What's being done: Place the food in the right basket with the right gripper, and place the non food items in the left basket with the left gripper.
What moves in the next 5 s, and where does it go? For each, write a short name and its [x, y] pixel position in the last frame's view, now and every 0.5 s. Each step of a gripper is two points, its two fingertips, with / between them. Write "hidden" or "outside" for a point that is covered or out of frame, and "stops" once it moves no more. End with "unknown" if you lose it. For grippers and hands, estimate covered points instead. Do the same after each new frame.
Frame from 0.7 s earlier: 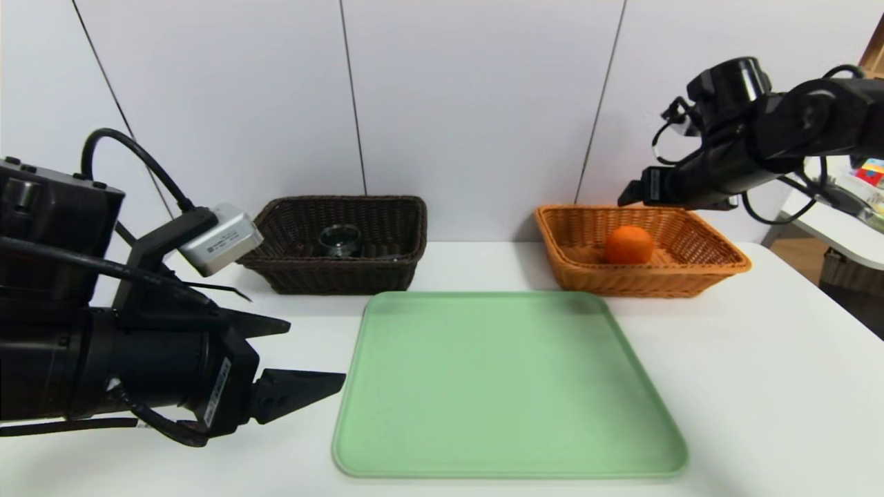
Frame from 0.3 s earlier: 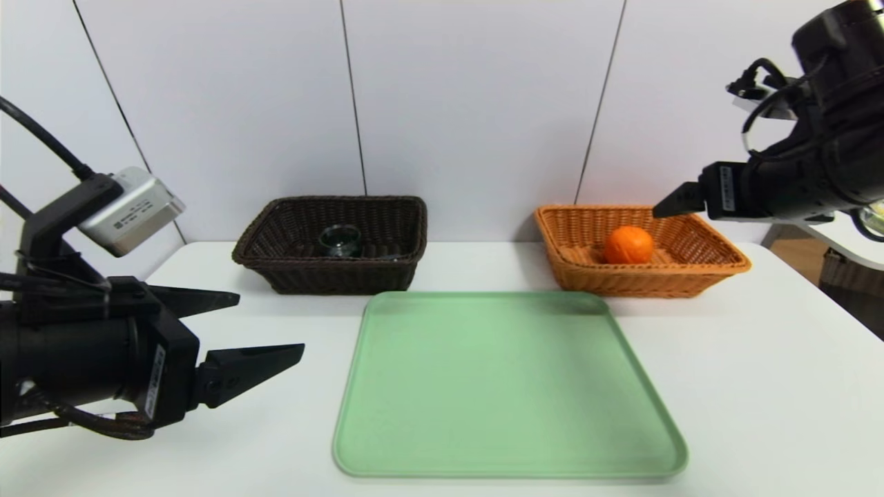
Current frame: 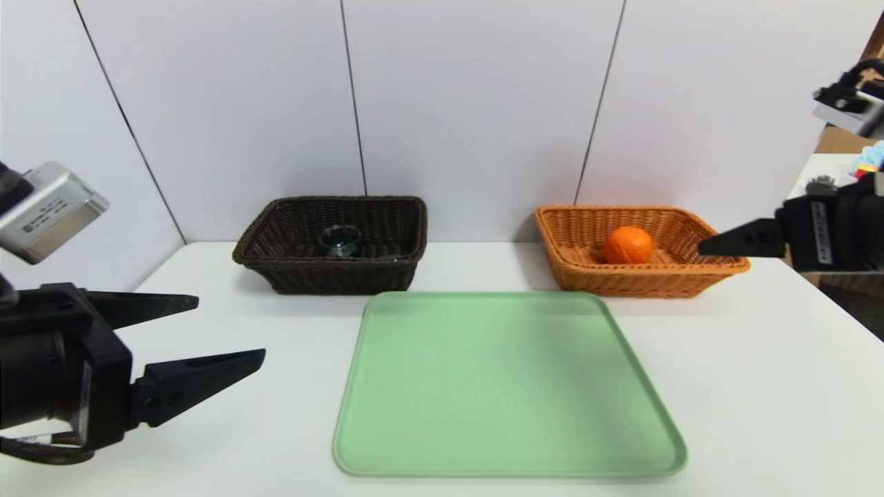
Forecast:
robot's left gripper: [185, 314]/[253, 362] [76, 377]/[152, 428] outside/[84, 496] outside outside outside outside outside outside outside outside
robot's right gripper: [710, 253]/[802, 252] [861, 352]/outside outside outside outside outside outside outside outside outside outside

